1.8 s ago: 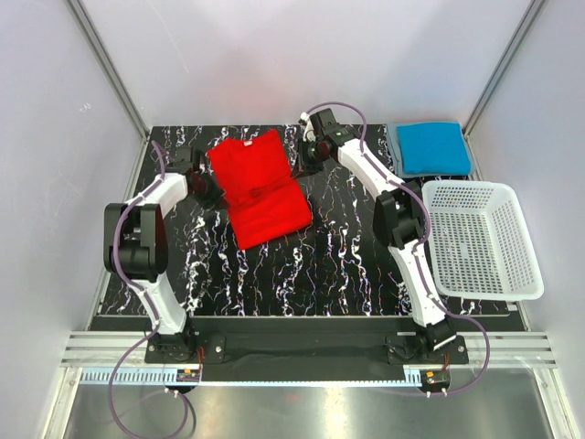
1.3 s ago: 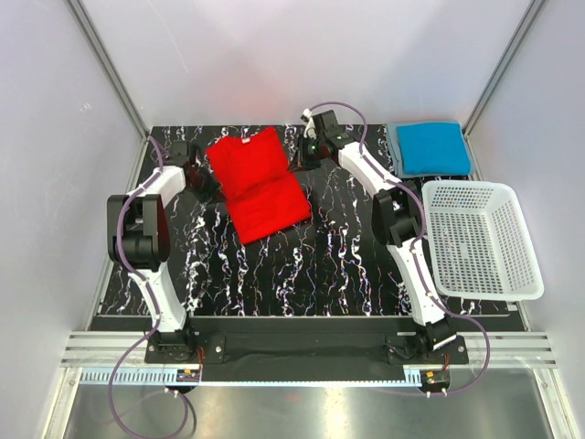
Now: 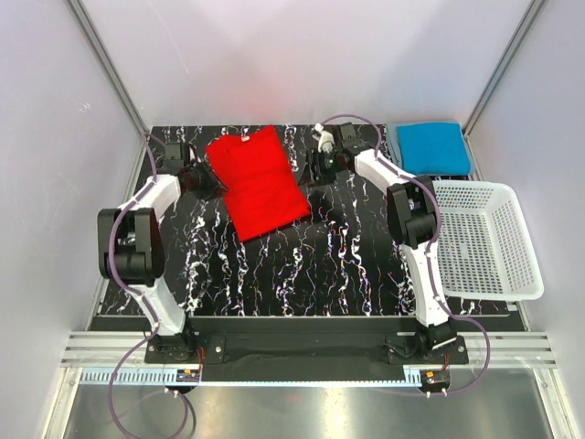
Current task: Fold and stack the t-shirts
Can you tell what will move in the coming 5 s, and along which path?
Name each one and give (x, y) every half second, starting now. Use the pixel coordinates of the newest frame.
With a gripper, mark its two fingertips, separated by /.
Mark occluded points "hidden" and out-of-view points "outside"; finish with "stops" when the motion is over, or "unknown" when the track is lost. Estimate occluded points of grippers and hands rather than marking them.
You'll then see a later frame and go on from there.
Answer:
red t-shirt: (258, 183) (260, 177) (261, 177) (261, 177) (270, 188) (280, 201) (285, 207) stops
left gripper: (221, 196)/(229, 189) (219, 183)/(227, 177) (219, 206)/(227, 200) (222, 225)/(228, 221) (228, 239)/(232, 236) (230, 230)/(238, 225) (235, 213)/(245, 207) (244, 199)/(253, 194) (251, 186)/(261, 181) stops
right gripper: (299, 184)/(309, 187) (303, 209)/(310, 211) (297, 201)/(307, 202) (297, 207)/(304, 208) (307, 225)/(312, 226) (319, 239)/(325, 240) (322, 236)/(330, 237) (318, 219)/(326, 219) (314, 203)/(323, 202) stops

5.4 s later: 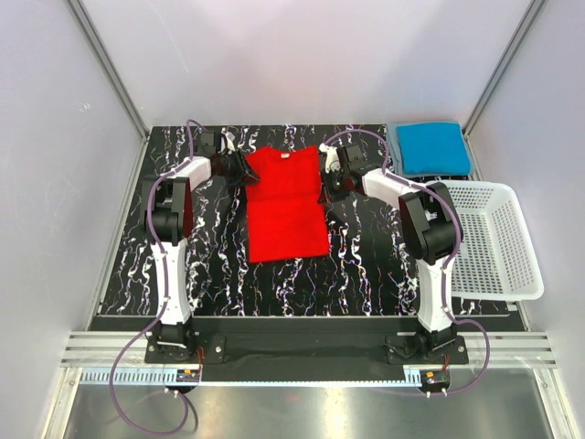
left gripper: (250, 184)/(260, 179) (249, 183)/(258, 178) (240, 180)/(251, 173) (239, 199)/(252, 193) (245, 249)/(259, 243) (247, 263)/(257, 257) (247, 262)/(256, 257) (247, 262)/(256, 256) (248, 260)/(258, 255) (250, 258)/(261, 253) (251, 265)/(258, 260)
right gripper: (318, 202)/(324, 203) (318, 202)/(324, 202) (319, 195)/(326, 197) (319, 202)/(328, 204) (322, 233)/(332, 235) (326, 246)/(333, 247) (326, 243)/(333, 245) (325, 243)/(333, 245) (325, 247)/(331, 248) (324, 249)/(329, 250) (325, 253)/(331, 255)

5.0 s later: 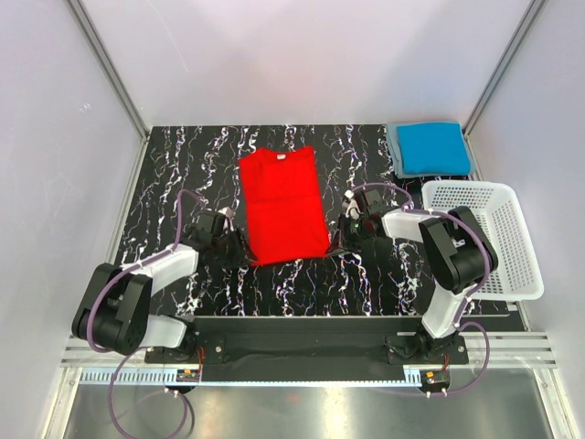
red t-shirt: (284, 207) (287, 215) (289, 223) (290, 223) (291, 218) (290, 209) (289, 200) (288, 187) stops
left gripper: (251, 265)/(258, 261) (251, 273)/(257, 269) (251, 281)/(255, 277) (250, 273)/(255, 269) (250, 252)/(254, 250) (247, 212)/(251, 209) (248, 179)/(252, 176) (250, 158)/(254, 156) (249, 155)/(259, 145) (253, 175)/(265, 168) (258, 196)/(271, 191)
right gripper: (325, 253)/(331, 255) (330, 261)/(335, 263) (334, 269)/(339, 270) (336, 263)/(340, 264) (334, 247)/(339, 249) (330, 210)/(334, 212) (323, 178)/(328, 180) (320, 162)/(325, 165) (319, 164)/(326, 166) (319, 175)/(327, 179) (320, 187)/(329, 191)

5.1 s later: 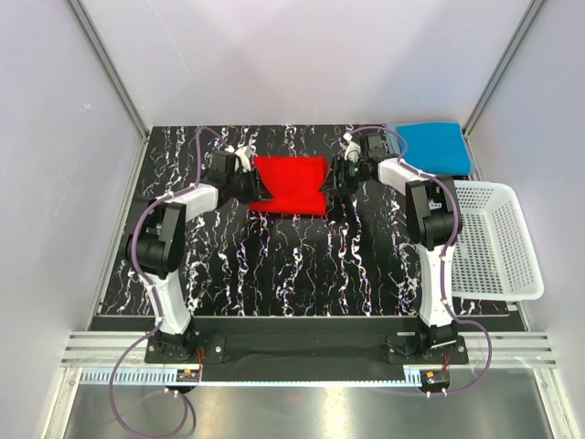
red t-shirt: (289, 186) (286, 184) (285, 184) (283, 184) (282, 184) (285, 188) (291, 219) (296, 228) (297, 229) (297, 227) (298, 224)
left gripper: (259, 201)/(272, 198) (255, 195)/(268, 190) (251, 192)/(264, 186) (249, 192)/(262, 186) (241, 192)/(252, 186) (246, 201)/(251, 198) (250, 233)/(260, 229) (253, 215)/(263, 209) (263, 207)/(276, 202) (264, 198)/(279, 192) (263, 188)/(279, 182)
right gripper: (320, 190)/(329, 194) (323, 195)/(330, 197) (322, 194)/(329, 197) (317, 189)/(327, 194) (306, 195)/(318, 197) (312, 205)/(319, 206) (325, 222)/(334, 223) (332, 217)/(344, 219) (333, 207)/(345, 208) (333, 201)/(345, 203) (333, 198)/(345, 201)

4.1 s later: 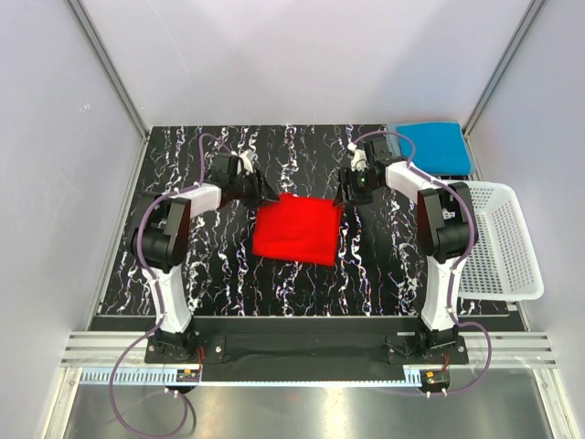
red t-shirt: (297, 230) (297, 226) (298, 223) (298, 222) (299, 222) (299, 222) (298, 223) (295, 223) (294, 223) (293, 223) (303, 219)
left gripper: (265, 205)/(280, 200) (264, 195)/(279, 190) (263, 185)/(279, 179) (265, 198)/(280, 193) (268, 218)/(283, 213) (271, 234)/(284, 230) (268, 235)/(281, 231) (258, 240)/(270, 236) (255, 245)/(267, 241) (253, 253)/(264, 248) (243, 227)/(256, 222)

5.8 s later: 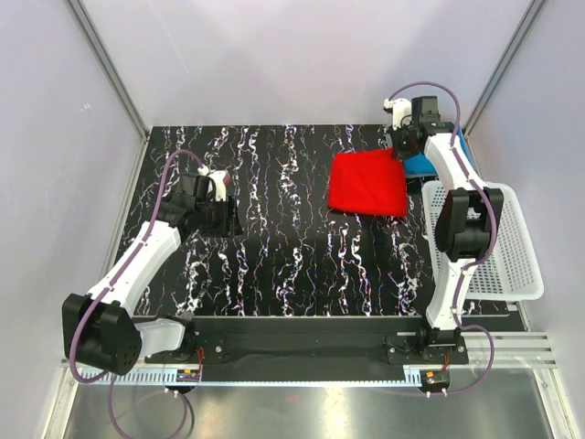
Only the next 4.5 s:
red t-shirt: (368, 183) (391, 164) (407, 157) (420, 146) (422, 144) stops
right gripper: (394, 156)/(399, 158) (413, 138)/(418, 141) (433, 130)/(438, 133) (446, 118)/(450, 122) (449, 116)/(453, 120) (452, 113)/(456, 117) (455, 111)/(459, 115) (453, 111)/(459, 118) (450, 111)/(458, 120) (448, 112)/(457, 123)

